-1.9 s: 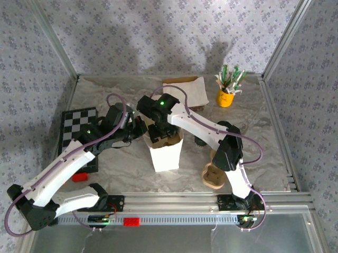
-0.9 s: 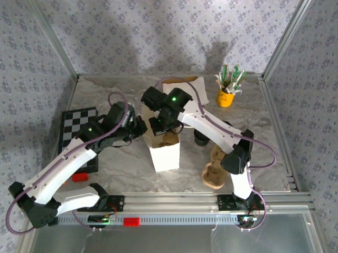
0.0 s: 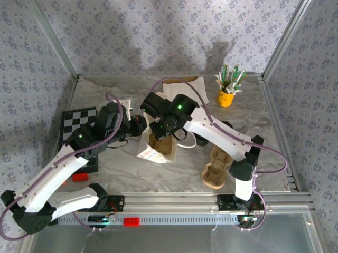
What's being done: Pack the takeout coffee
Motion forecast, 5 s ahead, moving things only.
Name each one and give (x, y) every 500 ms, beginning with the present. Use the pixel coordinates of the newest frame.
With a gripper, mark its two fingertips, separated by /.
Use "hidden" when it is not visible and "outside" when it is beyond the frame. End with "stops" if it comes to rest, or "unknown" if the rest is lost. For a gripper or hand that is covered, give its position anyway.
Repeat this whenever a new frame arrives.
white paper bag: (158, 132) (158, 133) (157, 135) (157, 136) (157, 137) (157, 135) (157, 132) (158, 134) (155, 139) (149, 138) (148, 139)
brown pulp cup carrier: (162, 139) (162, 140) (162, 141) (163, 141) (164, 141) (162, 143) (160, 145) (158, 147) (154, 151) (151, 149) (152, 148)
robot's left gripper: (145, 121)/(145, 121) (148, 125)/(148, 125) (147, 120)/(147, 120) (148, 123)/(148, 122) (149, 123)/(149, 123) (148, 122)/(148, 122) (146, 123)/(146, 122) (144, 121)/(144, 121) (149, 126)/(149, 126) (145, 118)/(145, 118) (148, 129)/(148, 129)
robot's right gripper: (161, 132)/(162, 132) (165, 136)/(172, 133) (167, 137)/(178, 136) (165, 141)/(177, 141) (164, 144)/(173, 145) (166, 139)/(166, 139) (168, 127)/(168, 127) (162, 135)/(164, 135) (156, 147)/(163, 143) (158, 148)/(163, 146) (163, 158)/(166, 156)

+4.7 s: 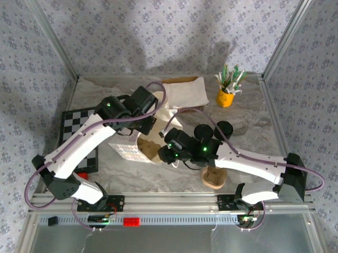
white paper bag: (147, 137) (148, 140) (148, 139) (148, 138) (148, 137) (148, 137) (149, 138) (152, 137) (157, 134) (167, 137) (170, 140)
brown pulp cup carrier: (150, 147) (154, 149) (158, 146) (159, 145) (160, 143) (160, 141) (159, 140) (161, 139) (165, 136) (171, 131) (171, 124)
robot's left gripper: (145, 122)/(146, 122) (150, 128)/(150, 128) (151, 127)/(151, 127) (152, 126)/(152, 126) (153, 123)/(153, 123) (154, 123)/(154, 123) (153, 122)/(153, 122) (152, 120)/(152, 120) (147, 120)/(147, 120) (145, 120)/(147, 120) (137, 116)/(145, 115)
robot's right gripper: (160, 152)/(164, 150) (158, 157)/(164, 155) (161, 147)/(169, 148) (160, 143)/(170, 146) (158, 139)/(170, 145) (157, 138)/(167, 143) (155, 134)/(162, 138) (158, 137)/(159, 137) (164, 128)/(165, 128) (167, 126)/(167, 126) (167, 121)/(167, 121)

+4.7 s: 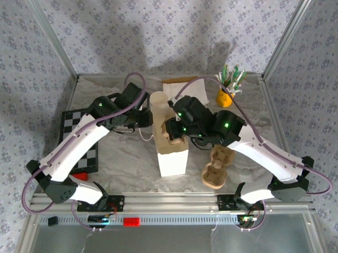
brown pulp cup carrier: (173, 130) (171, 120) (169, 112) (167, 104) (166, 96) (164, 96) (164, 101) stops
robot's left gripper: (142, 120)/(148, 119) (135, 110)/(144, 109) (131, 96)/(144, 92) (140, 86)/(150, 78) (145, 88)/(149, 82) (148, 82)/(148, 82) (148, 83)/(148, 83) (147, 83)/(147, 83) (146, 81)/(146, 81) (148, 81)/(149, 81) (149, 83)/(149, 83)
robot's right gripper: (168, 125)/(168, 125) (169, 116)/(170, 116) (179, 115)/(179, 114) (167, 117)/(168, 117) (162, 116)/(163, 116) (159, 121)/(160, 118) (175, 99)/(191, 88) (166, 104)/(179, 102) (163, 103)/(176, 101) (162, 102)/(173, 100) (160, 101)/(171, 100)

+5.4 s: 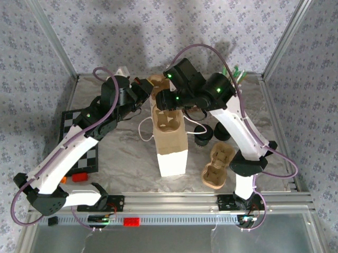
brown pulp cup carrier: (165, 103) (166, 107) (168, 112) (168, 117) (170, 123) (171, 126) (170, 128) (169, 125) (169, 123) (167, 119) (167, 116)
robot's left gripper: (149, 84)/(149, 83) (148, 86)/(151, 82) (133, 103)/(140, 98) (146, 122)/(152, 119) (150, 122)/(152, 122) (150, 122)/(150, 122) (150, 122)/(150, 122) (150, 123)/(150, 123) (149, 122)/(149, 122) stops
robot's right gripper: (160, 102)/(170, 101) (162, 102)/(169, 101) (169, 110)/(176, 109) (165, 117)/(171, 116) (166, 121)/(172, 121) (168, 128)/(174, 128) (167, 128)/(172, 128) (168, 124)/(173, 124) (166, 124)/(171, 123) (164, 117)/(170, 116) (163, 114)/(169, 113)

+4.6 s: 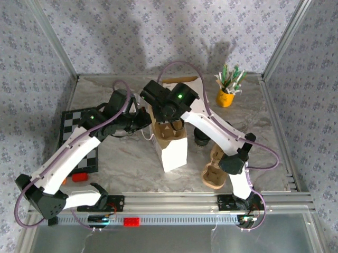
brown pulp cup carrier: (167, 118) (167, 118) (169, 125) (170, 126) (169, 123) (165, 118) (166, 117) (163, 108) (166, 120) (168, 127) (168, 130)
robot's left gripper: (149, 120)/(149, 120) (148, 119)/(148, 119) (145, 119)/(145, 119) (146, 119)/(146, 119) (148, 117)/(148, 117) (148, 117)/(148, 117) (147, 116)/(147, 116) (147, 116)/(147, 116) (147, 116)/(147, 116) (144, 116)/(145, 115) (144, 111)/(147, 109)
robot's right gripper: (164, 117)/(169, 116) (163, 118)/(168, 117) (166, 124)/(171, 123) (165, 128)/(170, 127) (170, 121)/(175, 120) (160, 120)/(165, 119) (158, 113)/(163, 112) (160, 107)/(165, 106) (161, 116)/(166, 115) (164, 121)/(169, 120) (167, 125)/(172, 124)

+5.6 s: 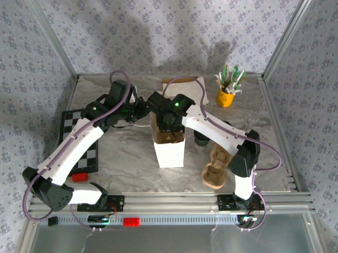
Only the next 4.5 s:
white paper bag: (168, 132) (168, 133) (168, 133) (168, 133) (168, 133) (168, 133) (165, 133) (155, 131) (149, 129) (149, 129)
brown pulp cup carrier: (168, 133) (168, 134) (168, 134) (168, 135) (167, 135) (167, 136) (165, 136) (157, 135) (152, 133) (152, 133)
robot's left gripper: (147, 110)/(148, 109) (147, 110)/(147, 110) (146, 110)/(147, 110) (146, 110)/(147, 110) (144, 112)/(148, 110) (146, 115)/(154, 113) (145, 116)/(148, 116) (137, 113)/(138, 113) (134, 112)/(137, 111) (133, 114)/(137, 113)
robot's right gripper: (166, 127)/(172, 127) (166, 129)/(173, 129) (161, 127)/(173, 127) (158, 119)/(173, 118) (178, 111)/(197, 109) (214, 123)/(234, 126) (210, 128)/(231, 131) (198, 129)/(218, 131) (193, 128)/(212, 134) (195, 126)/(212, 135)

